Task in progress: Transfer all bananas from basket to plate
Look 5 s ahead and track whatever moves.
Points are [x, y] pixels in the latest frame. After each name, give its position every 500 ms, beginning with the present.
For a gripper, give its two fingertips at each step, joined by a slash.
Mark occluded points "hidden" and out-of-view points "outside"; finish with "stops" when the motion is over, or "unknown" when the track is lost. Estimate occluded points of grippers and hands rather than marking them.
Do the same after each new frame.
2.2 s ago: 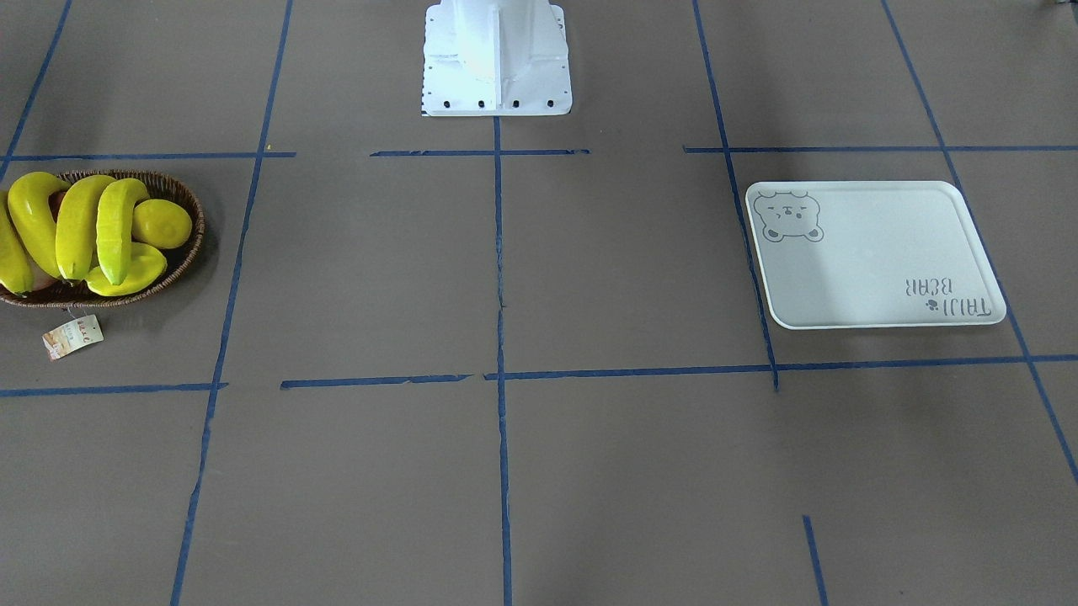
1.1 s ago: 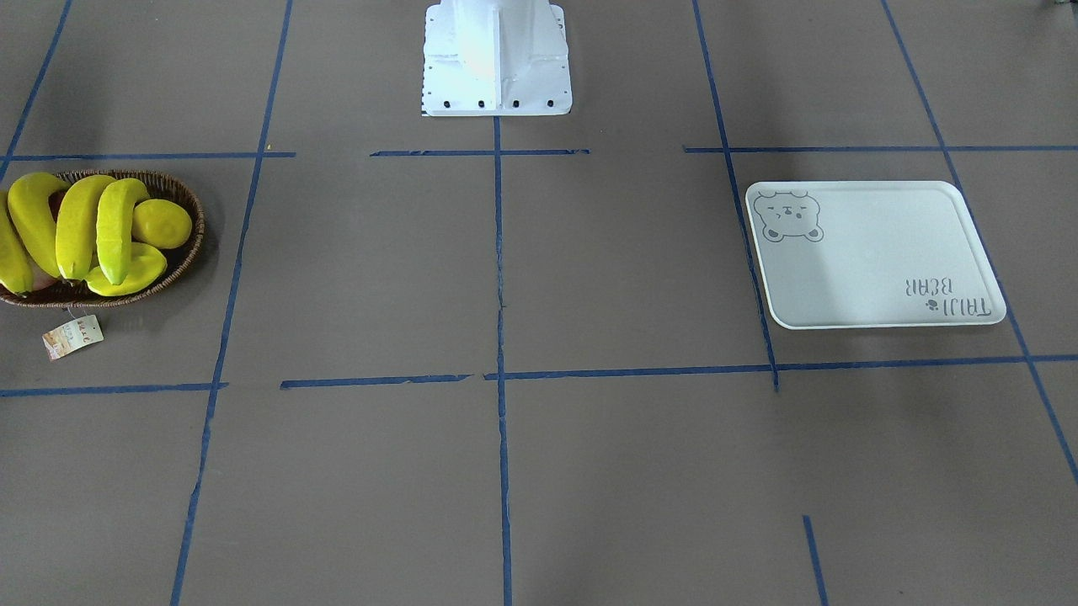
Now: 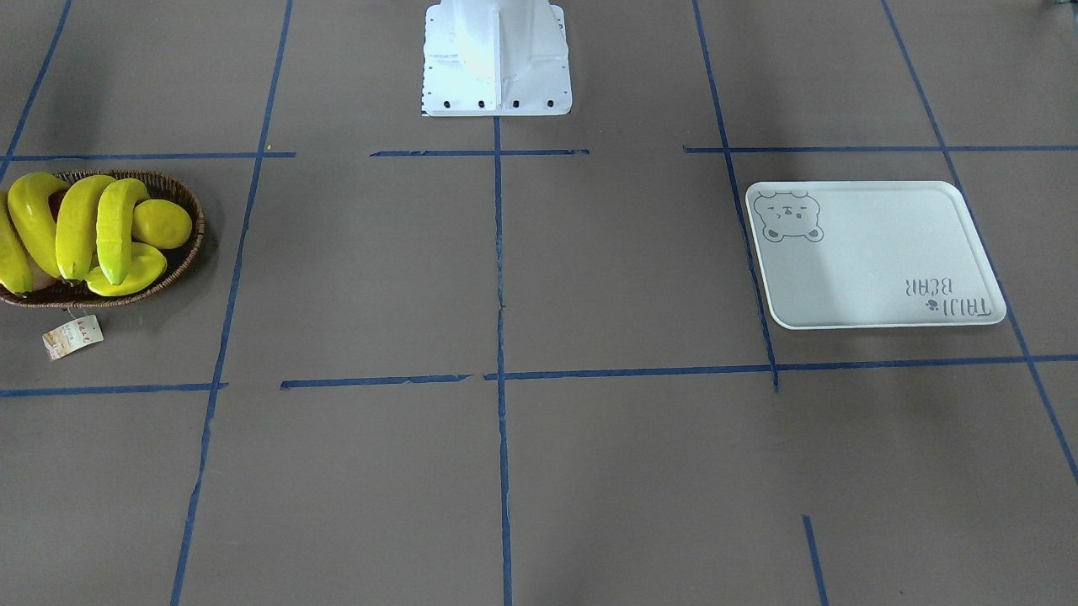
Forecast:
robot's right gripper: outside [1, 190]/outside [3, 198]/outside [10, 200]/outside [10, 206]/outside [8, 210]/outside [13, 210]/outside [13, 218]/outside outside outside outside

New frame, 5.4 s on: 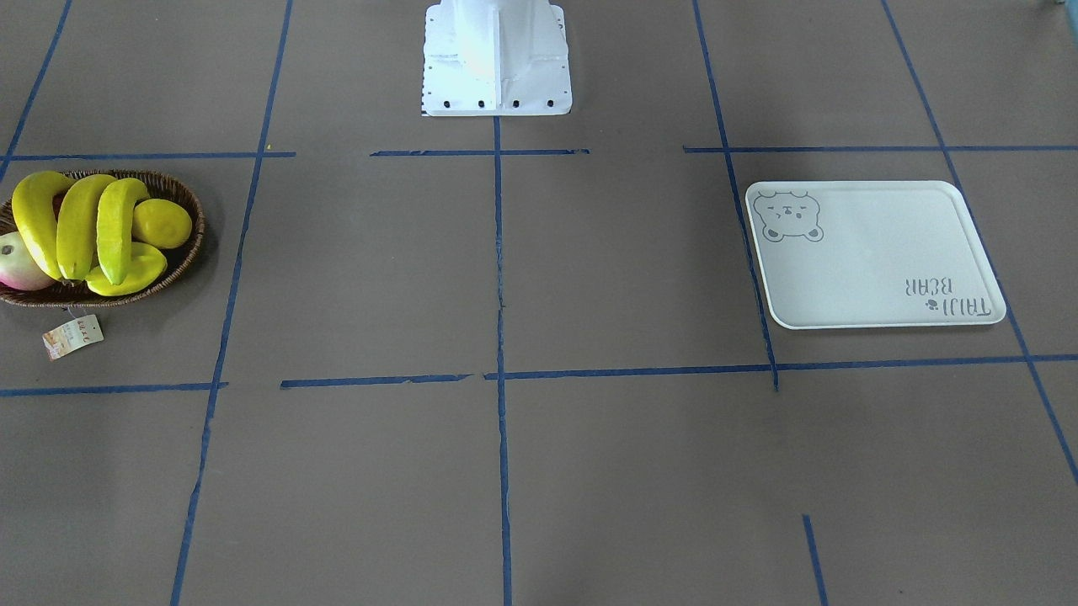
slim yellow banana: hidden hidden hidden [367, 241] [440, 241] [471, 241] [493, 241] [515, 241] [522, 240] stops
robot's left gripper: outside [1061, 249]/[996, 233] [908, 253]/[849, 229] [789, 241]/[732, 218] [727, 228]/[668, 209] [630, 220]/[573, 203] [568, 228]/[509, 213] [550, 245]/[492, 233] [537, 244]/[488, 234] [523, 243]/[492, 236] [520, 243]/[498, 239]
robot's right gripper: outside [159, 213]/[133, 226] [322, 195]/[297, 209] [381, 194]/[358, 208] [449, 197]/[426, 212] [499, 192]/[476, 206] [520, 196]/[499, 210] [529, 191]/[508, 206] stops

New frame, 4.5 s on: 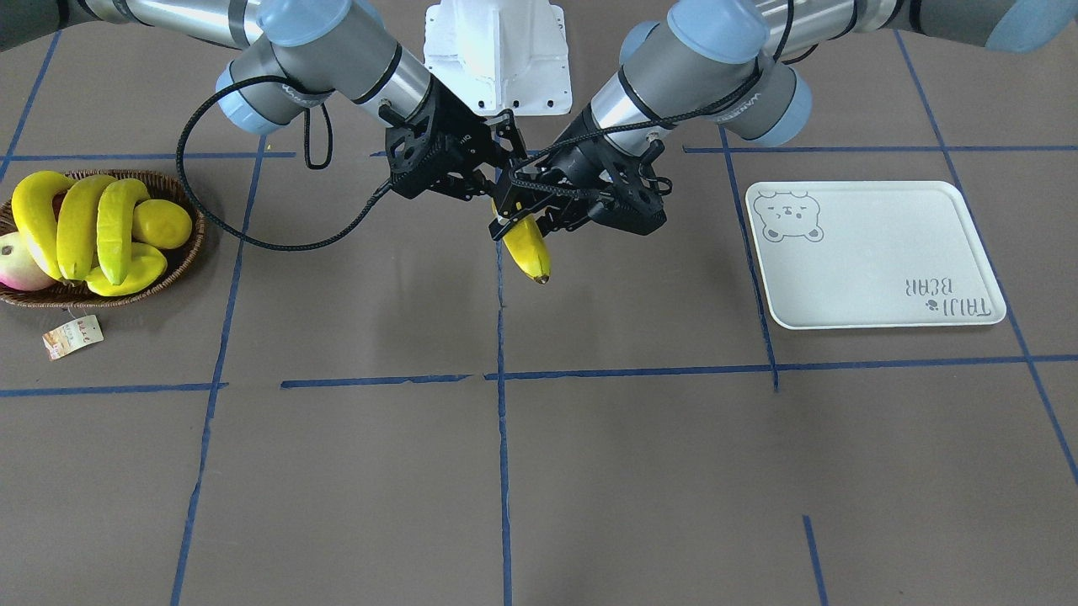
slim yellow banana: [524, 239] [526, 241] [528, 243] [532, 244] [633, 278] [749, 275] [866, 264] [941, 255] [963, 254] [958, 260] [954, 266]
robot's left gripper: [524, 243]/[491, 236] [520, 243]/[498, 239] [521, 245]/[501, 241] [548, 256]/[529, 253] [646, 293]/[629, 295] [800, 287]/[786, 290] [908, 272]/[894, 277] [955, 263]/[942, 271] [969, 265]/[957, 273] [980, 259]/[956, 272] [1014, 255]/[975, 265]
robot's right gripper: [532, 188]/[511, 203] [532, 190]/[510, 204] [544, 174]/[491, 207] [536, 178]/[483, 211] [494, 184]/[437, 209] [412, 194]/[348, 210] [287, 177]/[214, 191] [193, 180]/[117, 197] [176, 180]/[99, 197] [172, 183]/[95, 199] [115, 178]/[35, 193]

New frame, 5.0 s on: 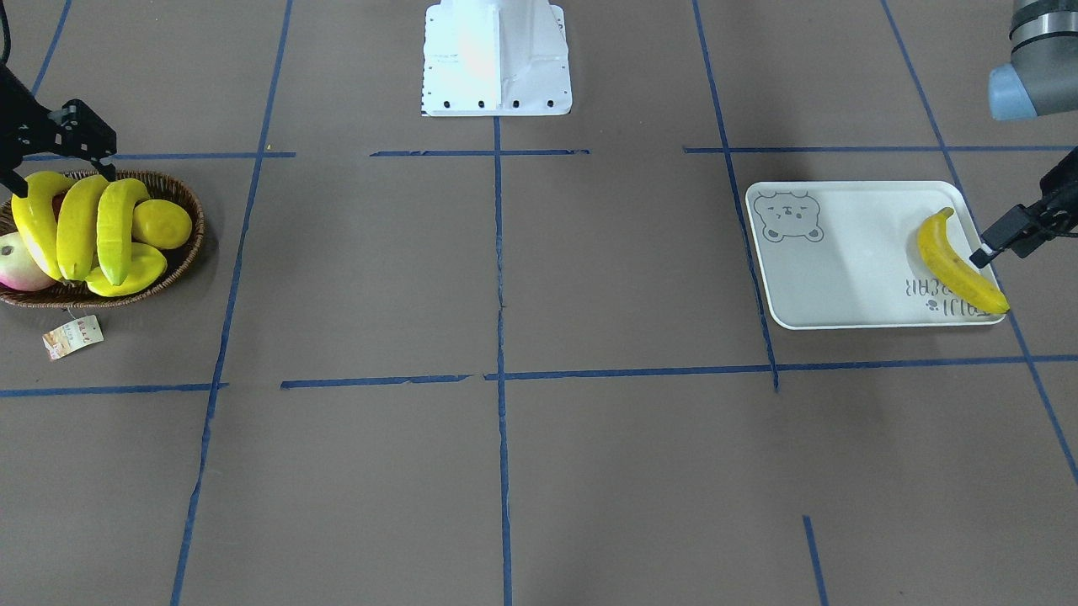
large yellow banana: [37, 219] [37, 219] [37, 219] [37, 219] [37, 219] [33, 218] [25, 217] [17, 216] [20, 226] [24, 236] [27, 245]
robot's left gripper: [1014, 255]/[975, 264] [1010, 254]/[968, 258] [1009, 253]/[967, 257] [1009, 251]/[967, 255] [1009, 252]/[967, 255] [1008, 252]/[966, 256] [1008, 252]/[967, 256] [1008, 253]/[966, 256] [1007, 253]/[965, 256] [994, 248]/[953, 246] [974, 257]/[931, 249]
robot's right gripper: [111, 177]/[31, 192] [51, 164]/outside [41, 169]/outside [41, 177]/outside [54, 190]/[3, 211] [62, 197]/[30, 211] [60, 195]/[38, 205] [27, 189]/[6, 199] outside [3, 196]/outside [86, 218]/[60, 233]

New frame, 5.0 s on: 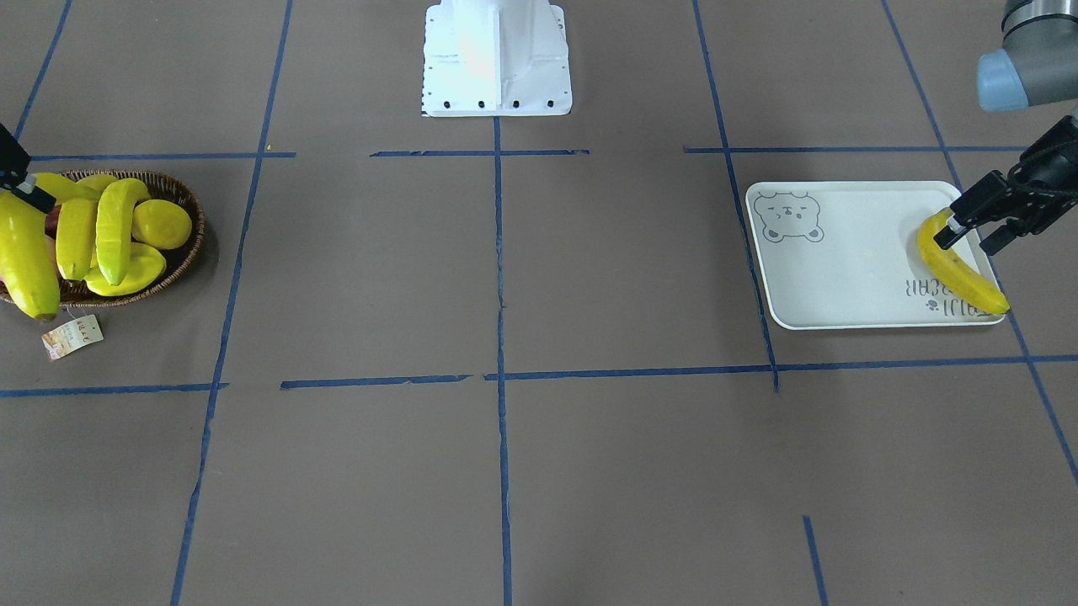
large yellow banana: [27, 246] [167, 256] [306, 265] [402, 241] [477, 208] [484, 204] [492, 198] [494, 197] [494, 197] [494, 195] [511, 195]
robot's left gripper: [972, 257]/[930, 249] [891, 269]/[855, 264] [755, 267]/[719, 268] [643, 253]/[603, 255] [579, 239]/[539, 245] [528, 223]/[490, 233] [513, 222]/[476, 231] [506, 227]/[475, 235] [502, 230]/[476, 237] [496, 233]/[479, 237] [504, 236]/[487, 240]
robot's right gripper: [91, 220]/[65, 235] [248, 239]/[222, 252] [372, 228]/[347, 239] [451, 195]/[427, 209] [492, 175]/[469, 190] [503, 167]/[480, 182] [507, 164]/[484, 179] [508, 164]/[484, 179] [508, 164]/[485, 179] [517, 157]/[483, 177] [522, 148]/[467, 180]

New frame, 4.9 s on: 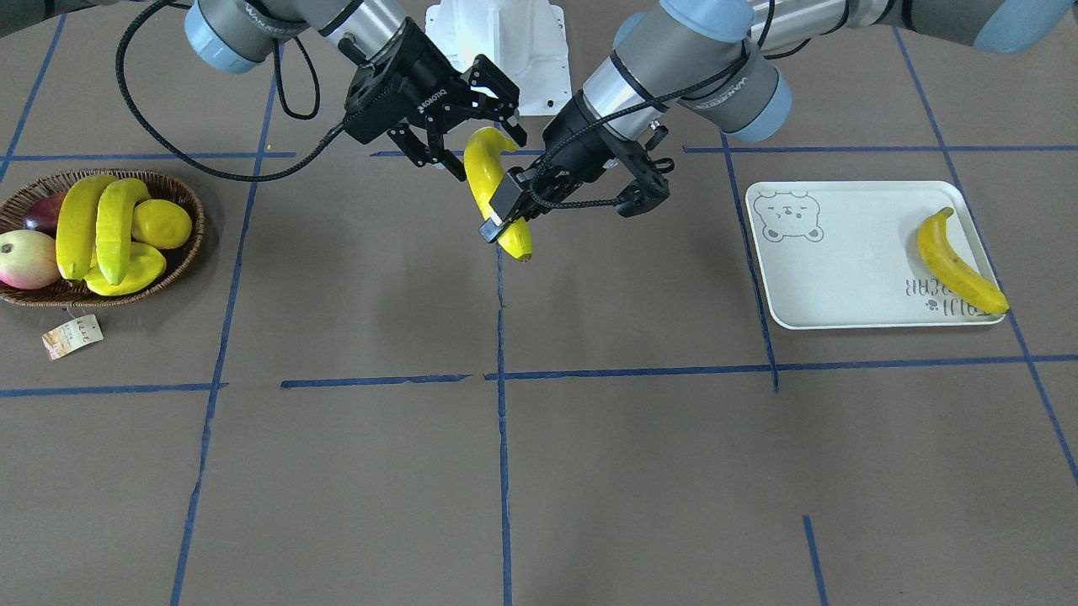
large yellow banana: [494, 190] [568, 210] [642, 229] [732, 228] [837, 207] [898, 211] [921, 237] [943, 263] [935, 272] stops
robot's left gripper: [501, 235]/[484, 238] [532, 254]/[516, 259] [635, 292]/[620, 302] [742, 266]/[723, 277] [858, 248]/[837, 258] [912, 240]/[896, 253] [940, 271]/[930, 285] [969, 291]/[964, 307] [974, 299]/[969, 314] [977, 292]/[968, 317] [968, 275]/[949, 304]
robot's right gripper: [524, 146]/[469, 178] [502, 161]/[445, 190] [448, 179]/[391, 202] [368, 224]/[304, 237] [272, 219]/[199, 234] [153, 216]/[75, 237] [109, 214]/[29, 237] [108, 214]/[28, 236] [107, 213]/[27, 236] [103, 213]/[22, 234] [77, 205]/outside

